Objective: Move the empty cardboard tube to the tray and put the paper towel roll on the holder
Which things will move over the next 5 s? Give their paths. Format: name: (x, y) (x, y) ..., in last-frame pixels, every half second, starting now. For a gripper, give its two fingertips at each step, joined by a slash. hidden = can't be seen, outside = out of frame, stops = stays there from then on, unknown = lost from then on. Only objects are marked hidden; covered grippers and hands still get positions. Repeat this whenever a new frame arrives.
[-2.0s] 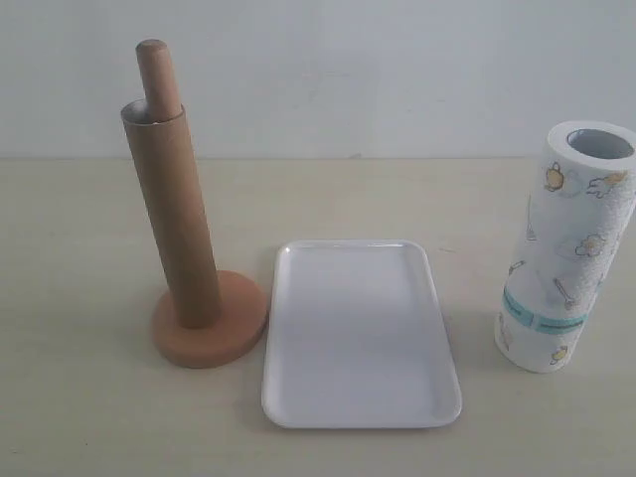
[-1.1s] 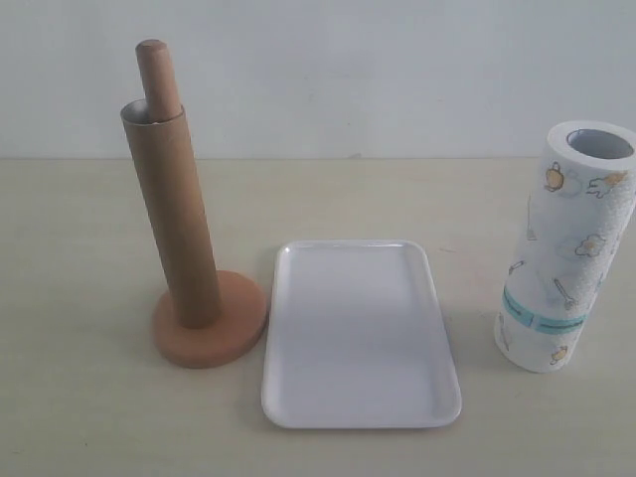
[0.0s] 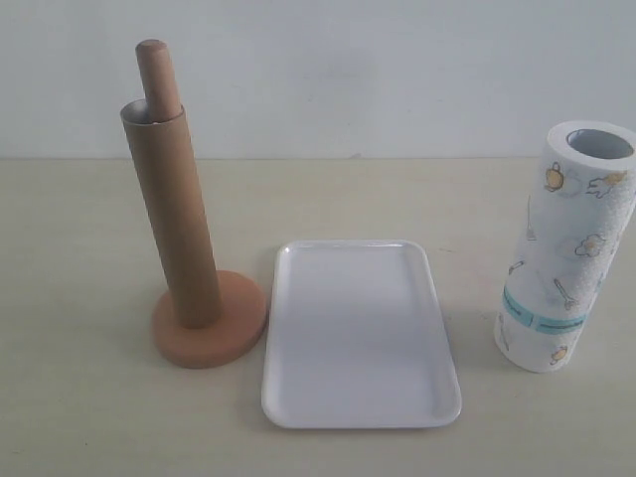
brown cardboard tube: (175, 214) (175, 214) (175, 214) (175, 214) (175, 214) (176, 214) (177, 213) (163, 169) (121, 60) hidden (158, 10)
robot's left gripper: outside (5, 146)/(9, 148) (87, 233)/(93, 237) (67, 185)/(126, 209) (111, 200)/(163, 223) (137, 182)/(186, 201) (189, 186)/(220, 199) (180, 136)/(211, 152) outside outside outside

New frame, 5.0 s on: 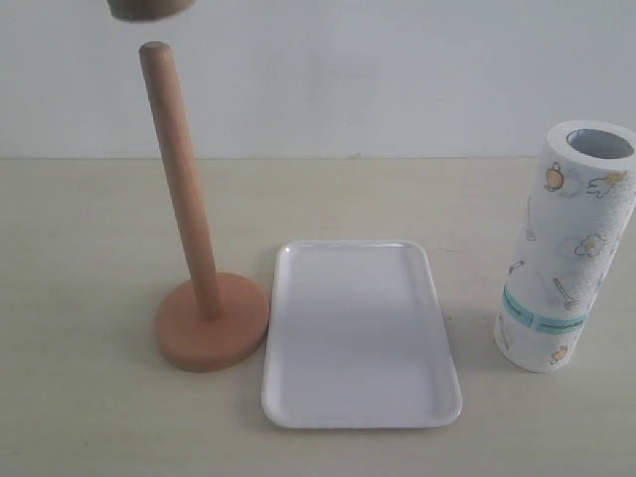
brown cardboard tube: (149, 6) (253, 83) (315, 166) (364, 203) (363, 224) (359, 277) (362, 277) (375, 285) (399, 299) (375, 288) (352, 283)
robot's left gripper: outside outside (329, 156)/(371, 146) (361, 171)/(398, 143) (349, 191)/(387, 165) (356, 239)/(399, 226) (352, 255)/(394, 244) (363, 230)/(405, 218) (366, 241)/(410, 228) (423, 215)/(426, 214) (465, 150)/(469, 150)

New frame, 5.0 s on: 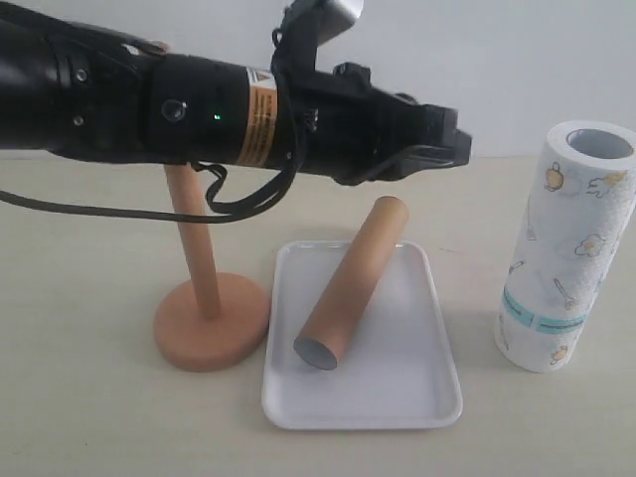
brown cardboard tube: (352, 283) (331, 277) stops
robot's left gripper: (465, 150)/(469, 150) outside outside outside outside outside outside outside outside outside outside

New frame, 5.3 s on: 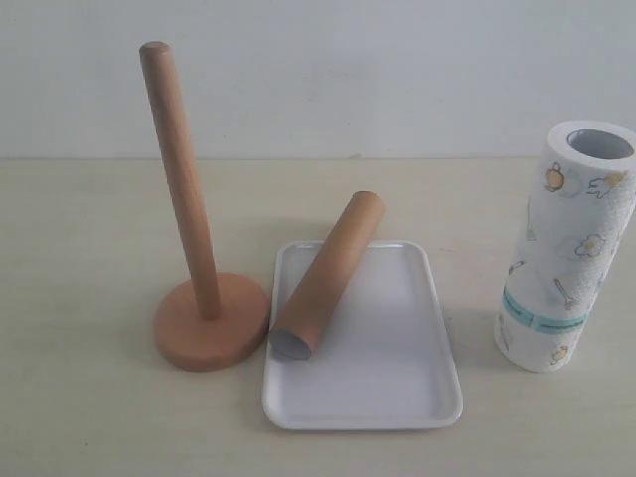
robot's right gripper: outside outside outside outside outside outside (565, 292)/outside (522, 273)/(617, 246) (501, 259)/(588, 234) (501, 252)/(565, 236) (508, 246)/(572, 235)

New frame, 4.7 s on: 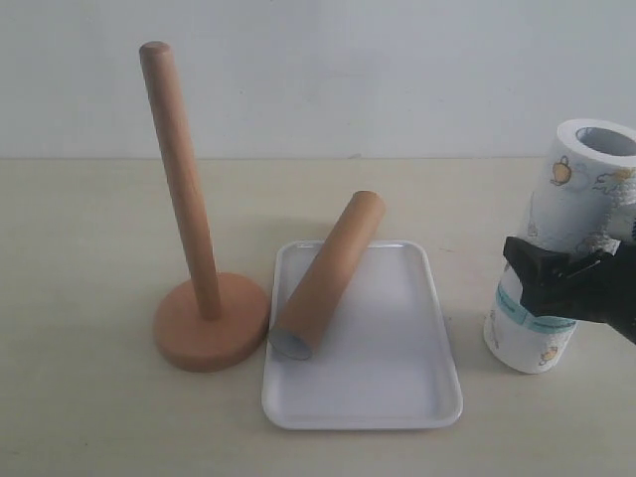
white printed paper towel roll: (565, 244) (565, 244) (529, 182) (484, 103) (439, 25) (224, 3) (177, 7) (158, 15) (154, 22) (155, 35) (154, 81)
robot's right gripper: (507, 246)/(572, 235) (508, 246)/(572, 235) (504, 228)/(568, 214) (513, 90)/(584, 70) outside outside outside outside outside outside (85, 74)/(172, 45)

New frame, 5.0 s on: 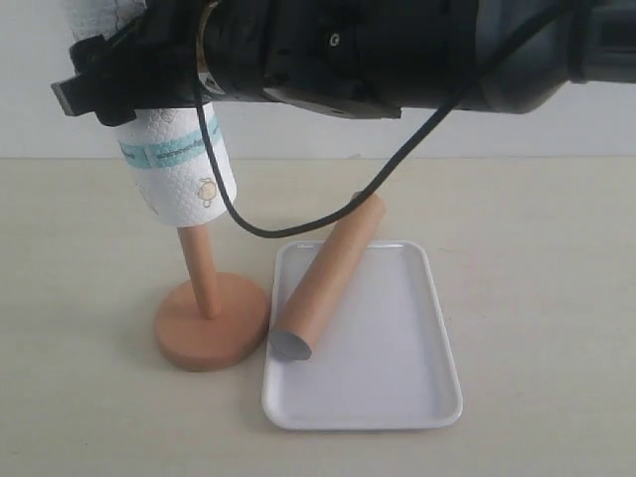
white printed paper towel roll: (154, 81) (147, 81) (155, 95) (162, 109) (165, 136) (174, 170) (193, 219) stops
robot's right gripper: (85, 74)/(172, 45) (78, 73)/(164, 44) (108, 115)/(188, 85) (111, 128)/(190, 98) (112, 165)/(187, 134) (132, 176)/(205, 147) (135, 178)/(216, 149) (93, 24)/(198, 6) outside outside outside

